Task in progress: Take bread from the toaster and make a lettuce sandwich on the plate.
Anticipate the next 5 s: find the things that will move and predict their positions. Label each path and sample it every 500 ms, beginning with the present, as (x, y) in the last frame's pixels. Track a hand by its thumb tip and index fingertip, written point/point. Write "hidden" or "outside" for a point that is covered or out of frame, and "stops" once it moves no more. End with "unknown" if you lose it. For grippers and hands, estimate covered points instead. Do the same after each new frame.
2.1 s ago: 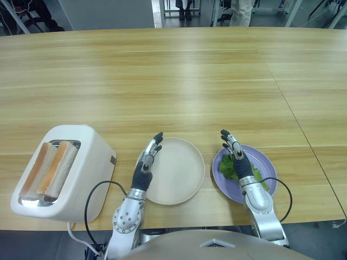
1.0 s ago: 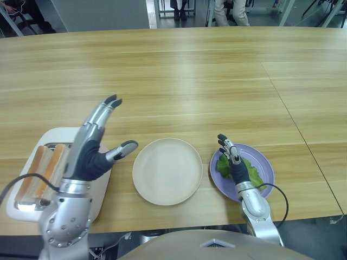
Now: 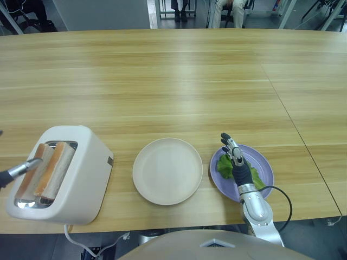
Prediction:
slice of white bread: (37, 172) (37, 172) (37, 172) (37, 170) (35, 163) (23, 132) (12, 102) (56, 97) (136, 110) (170, 139) (179, 155)
left robot hand: (42, 160)/(1, 132) (41, 165)/(3, 140) (40, 170)/(6, 148) (40, 174)/(16, 148) (40, 176)/(25, 147) outside outside outside (125, 106)/(115, 95) (161, 132)/(153, 126) (171, 148)/(163, 142)
right robot hand: (237, 149)/(222, 134) (238, 150)/(224, 134) (239, 150)/(225, 134) (240, 150)/(226, 134) (240, 149)/(226, 134) (239, 149)/(225, 134) (238, 149)/(224, 134) (238, 148)/(225, 132) (239, 145)/(226, 128) (233, 144)/(222, 119) (231, 144)/(219, 117)

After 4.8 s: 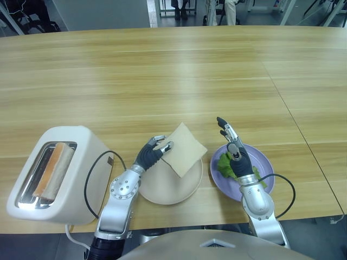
slice of white bread: (181, 150) (176, 164) (172, 166) stops
green lettuce leaf: (240, 169) (240, 169) (240, 169) (240, 169) (240, 169) (240, 169) (240, 169) (240, 169) (240, 169) (243, 169) (248, 169)
purple plate: (243, 173) (243, 173) (243, 173) (243, 173) (243, 173) (243, 173) (243, 173) (243, 173) (243, 173) (247, 171) (254, 168)
left robot hand: (172, 143)/(165, 137) (168, 155)/(161, 149) (165, 159)/(157, 153) (162, 156)/(153, 145) (157, 138)/(147, 120) (158, 136)/(147, 115) (154, 142)/(140, 122) (155, 142)/(140, 124) (155, 144)/(140, 126) (154, 146)/(139, 128) (153, 148)/(138, 129)
right robot hand: (229, 144)/(217, 118) (234, 143)/(221, 116) (237, 142)/(223, 117) (238, 142)/(224, 117) (234, 142)/(225, 118) (237, 149)/(245, 123) (250, 153)/(258, 121) (252, 157)/(258, 122) (245, 169)/(249, 135) (241, 174)/(243, 148) (243, 171)/(240, 157)

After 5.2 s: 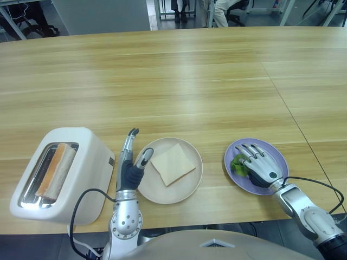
green lettuce leaf: (250, 169) (248, 168) (252, 152) (235, 145) (217, 141) (192, 147) (183, 153) (178, 159) (174, 163) (174, 161) (173, 160)
left robot hand: (152, 149)/(138, 129) (153, 149)/(139, 129) (155, 149)/(142, 130) (157, 145)/(144, 127) (158, 141)/(146, 123) (156, 135)/(143, 118) (159, 133)/(146, 116) (163, 133)/(150, 115) (166, 132)/(154, 115) (164, 132)/(152, 115) (155, 133)/(146, 114)
right robot hand: (244, 169)/(239, 160) (242, 168)/(238, 159) (252, 152)/(246, 140) (236, 147)/(230, 134) (219, 144)/(212, 130) (194, 151)/(188, 137) (185, 157)/(178, 143) (181, 163)/(173, 149) (177, 168)/(169, 152) (176, 164)/(171, 141) (203, 149)/(190, 130)

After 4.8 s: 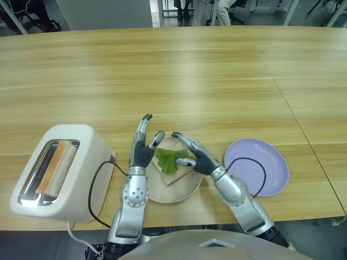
slice of white bread: (56, 170) (56, 170) hidden (56, 170) (56, 170) (56, 170) (56, 169) (48, 160) (27, 130) (56, 108) (125, 119)
left robot hand: (163, 132)/(151, 115) (142, 135)/(138, 113) (117, 141)/(86, 103) (62, 160)/(27, 131) (66, 178)/(37, 151) (57, 178)/(37, 149) (49, 176)/(37, 146) (40, 158)/(30, 147) (9, 119)/(1, 110) (27, 97)/(22, 88) (102, 108)/(100, 103)
right robot hand: (176, 161)/(172, 135) (242, 131)/(218, 123) (251, 136)/(230, 128) (252, 134)/(234, 126) (252, 133)/(235, 125) (252, 134)/(235, 125) (252, 134)/(235, 125) (250, 135)/(234, 126) (249, 135)/(234, 127) (248, 134)/(233, 125) (237, 134)/(227, 119)

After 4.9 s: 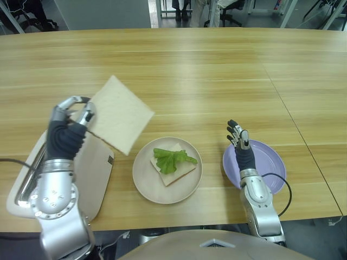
slice of white bread: (117, 115) (159, 135) (173, 148) (176, 154) (174, 156) (173, 160) (173, 159) (171, 160) (175, 159) stops
green lettuce leaf: (173, 160) (173, 160) (173, 160) (173, 160) (173, 160) (177, 156) (177, 154) (177, 154) (181, 152) stops
left robot hand: (91, 105)/(89, 100) (144, 121)/(144, 117) (160, 133)/(160, 129) (165, 140)/(165, 135) (163, 142)/(163, 138) (164, 148)/(162, 142) (163, 140)/(155, 129) (147, 118)/(131, 93) (140, 137)/(131, 105) (159, 170)/(159, 161) (170, 206)/(173, 201)
right robot hand: (244, 131)/(231, 120) (211, 146)/(213, 116) (189, 175)/(185, 134) (179, 186)/(171, 148) (178, 194)/(168, 158) (179, 195)/(169, 162) (178, 193)/(169, 161) (177, 193)/(168, 162) (200, 158)/(189, 129) (201, 169)/(194, 161) (197, 199)/(193, 195)

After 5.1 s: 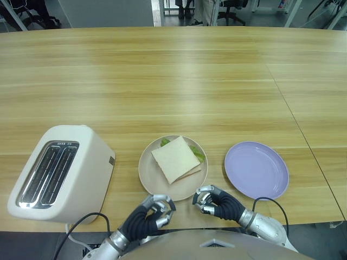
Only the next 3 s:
slice of white bread: (177, 161) (177, 161) (179, 159) (179, 142) (177, 128) (176, 125) (175, 122)
slice of white bread: (175, 159) (175, 159) (177, 157) (178, 140) (175, 126) (174, 123) (173, 120)
green lettuce leaf: (181, 152) (181, 152) (183, 149) (183, 134) (180, 120) (179, 118) (178, 115)
beige plate: (173, 167) (173, 167) (175, 165) (175, 147) (173, 132) (173, 129) (172, 127)
left robot hand: (172, 213)/(175, 208) (171, 212)/(173, 209) (171, 196)/(174, 192) (170, 174)/(172, 171) (171, 153)/(171, 150) (172, 150)/(170, 142) (173, 147)/(169, 135)
right robot hand: (196, 205)/(193, 202) (195, 200)/(192, 197) (191, 190)/(188, 187) (188, 170)/(185, 167) (190, 147)/(188, 144) (198, 135)/(193, 139) (206, 123)/(197, 134)

